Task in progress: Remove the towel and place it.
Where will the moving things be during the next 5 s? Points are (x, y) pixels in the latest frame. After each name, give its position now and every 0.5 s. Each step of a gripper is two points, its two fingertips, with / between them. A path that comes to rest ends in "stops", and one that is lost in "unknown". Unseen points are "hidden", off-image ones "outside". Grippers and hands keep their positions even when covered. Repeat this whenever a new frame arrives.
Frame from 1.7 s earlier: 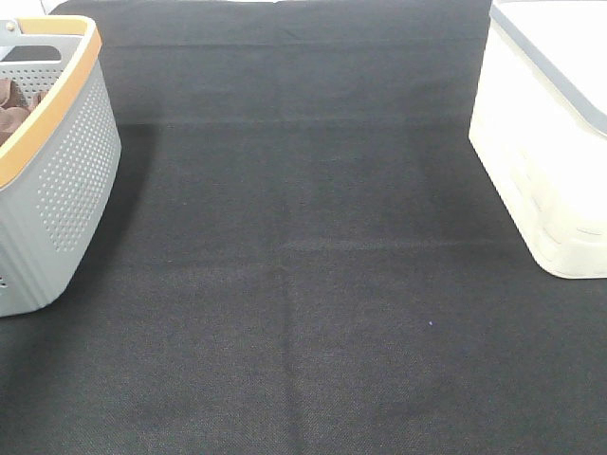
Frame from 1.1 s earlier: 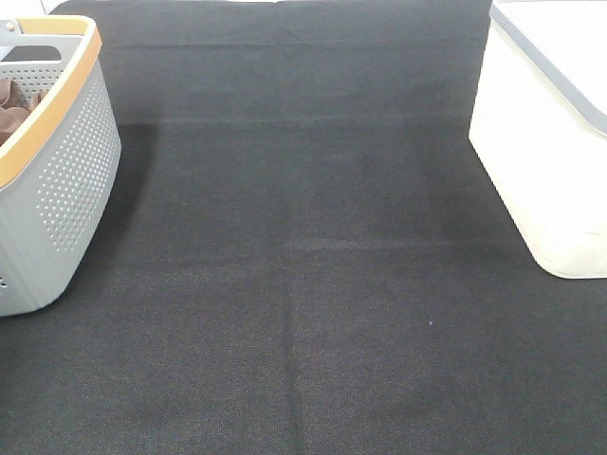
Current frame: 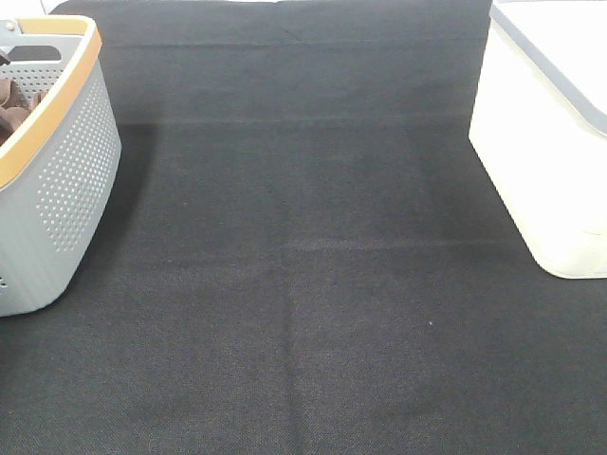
brown towel: (8, 121) (7, 113) (6, 103) (11, 78) (45, 41) (126, 48) (205, 53) (258, 54) (264, 68) (264, 61) (269, 66)
right gripper: outside outside outside outside outside outside (471, 101)/(509, 51) (327, 90)/(367, 39) (305, 104)/(349, 63) (314, 73)/(364, 39) (309, 79)/(359, 47)

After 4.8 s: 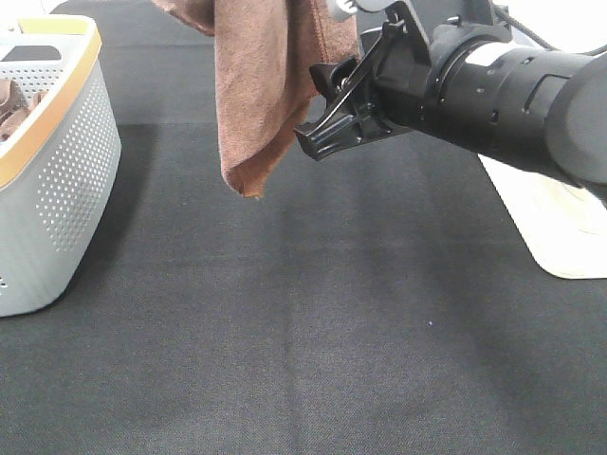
brown towel: (267, 64) (272, 68) (270, 68) (259, 86) (248, 117) (289, 123) (283, 95) (272, 43) (298, 45) (321, 101) (322, 135)
left gripper: outside outside outside outside outside outside outside outside outside (204, 100)/(210, 104) (182, 146)/(189, 150)
right gripper: (311, 70)/(362, 38) (309, 89)/(356, 59) (340, 73)/(358, 61) (321, 103)/(331, 94) (310, 182)/(319, 173) (432, 93)/(437, 86) (453, 26)/(461, 23) outside outside (437, 58)/(444, 55) (441, 111)/(449, 108)

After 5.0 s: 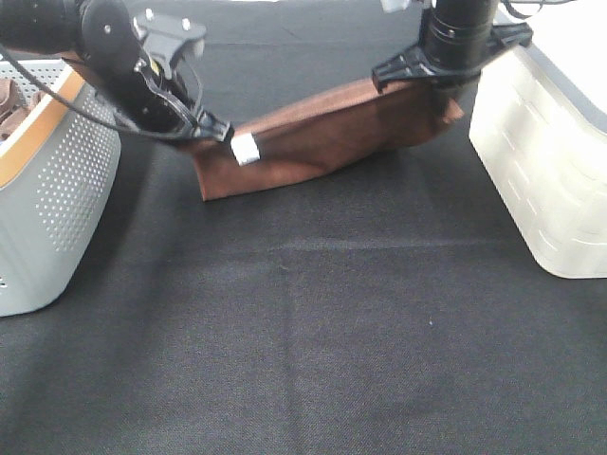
brown towel: (322, 135) (309, 161) (301, 189) (306, 220) (313, 243) (314, 263) (312, 263) (311, 263) (312, 270) stops
left gripper: (182, 146)/(189, 150) (165, 186)/(172, 190) (151, 226)/(159, 229) (148, 263)/(159, 265) (137, 285)/(180, 293) (130, 278)/(195, 303) (128, 228)/(191, 254) (124, 204)/(187, 230) (150, 187)/(216, 205) (183, 187)/(248, 199) (100, 138)/(176, 164)
right gripper: (441, 111)/(449, 108) (437, 154)/(444, 151) (438, 203)/(446, 200) (454, 266)/(464, 261) (445, 279)/(491, 261) (434, 249)/(493, 236) (427, 240)/(490, 229) (422, 234)/(488, 224) (421, 224)/(491, 213) (420, 218)/(492, 206) (457, 124)/(540, 119)

